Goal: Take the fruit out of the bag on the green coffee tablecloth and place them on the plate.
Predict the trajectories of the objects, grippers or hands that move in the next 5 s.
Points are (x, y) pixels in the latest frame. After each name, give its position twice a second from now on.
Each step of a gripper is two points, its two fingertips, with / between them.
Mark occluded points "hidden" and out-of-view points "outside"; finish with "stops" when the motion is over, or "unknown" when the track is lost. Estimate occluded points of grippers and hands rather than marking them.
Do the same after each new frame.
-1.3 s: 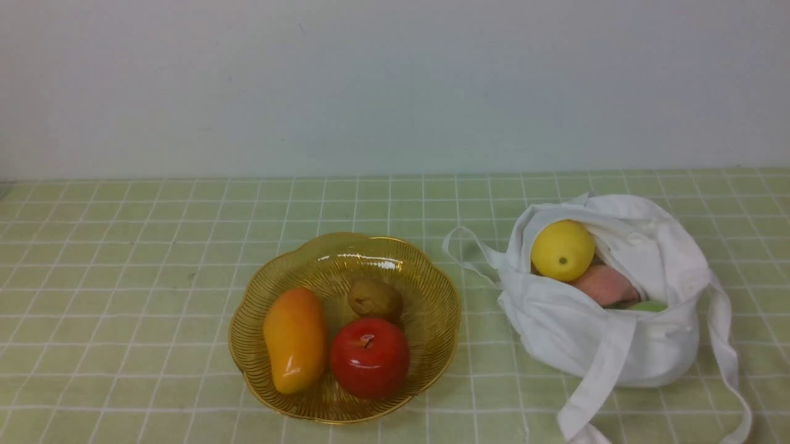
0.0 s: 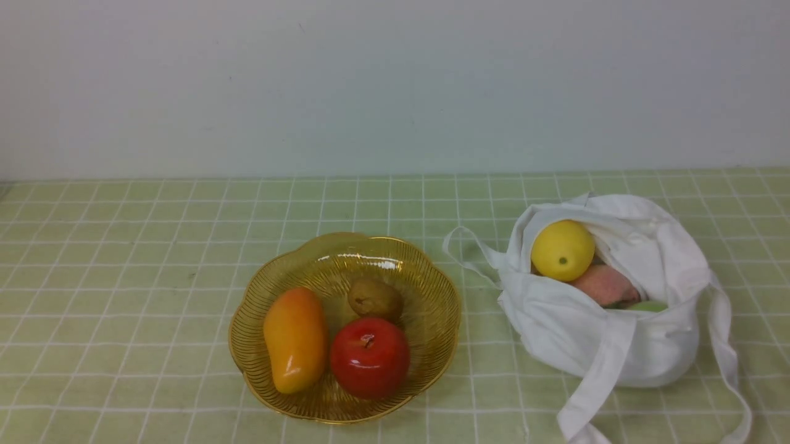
yellow lemon: (563, 250) (563, 250) (563, 250) (563, 250) (562, 251) (565, 254) (581, 266) (531, 237) (457, 256) (421, 294) (416, 315)
robot's right gripper: outside outside (739, 260)/(739, 260) (593, 216)/(599, 215) (541, 242)/(593, 229) (542, 255)/(587, 241) (559, 246)/(607, 231) (527, 232)/(573, 223) (401, 252)/(440, 235) (412, 297)/(449, 278) (408, 290)/(454, 270)

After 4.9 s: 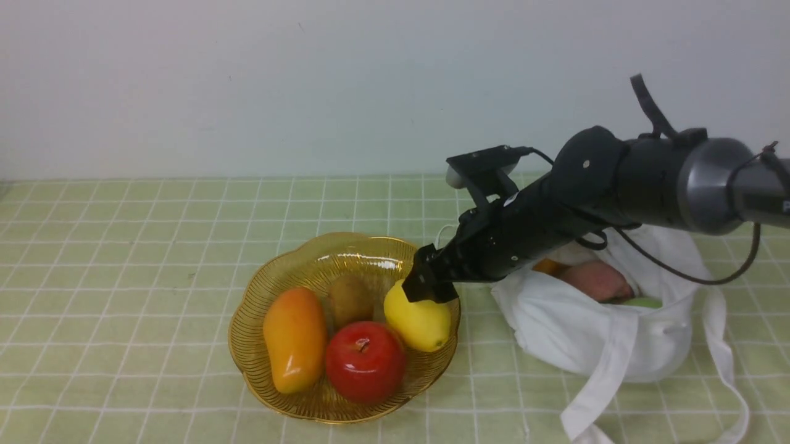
robot's right gripper: (408, 292)/(454, 271) (523, 179)/(529, 177) outside outside outside outside outside stops

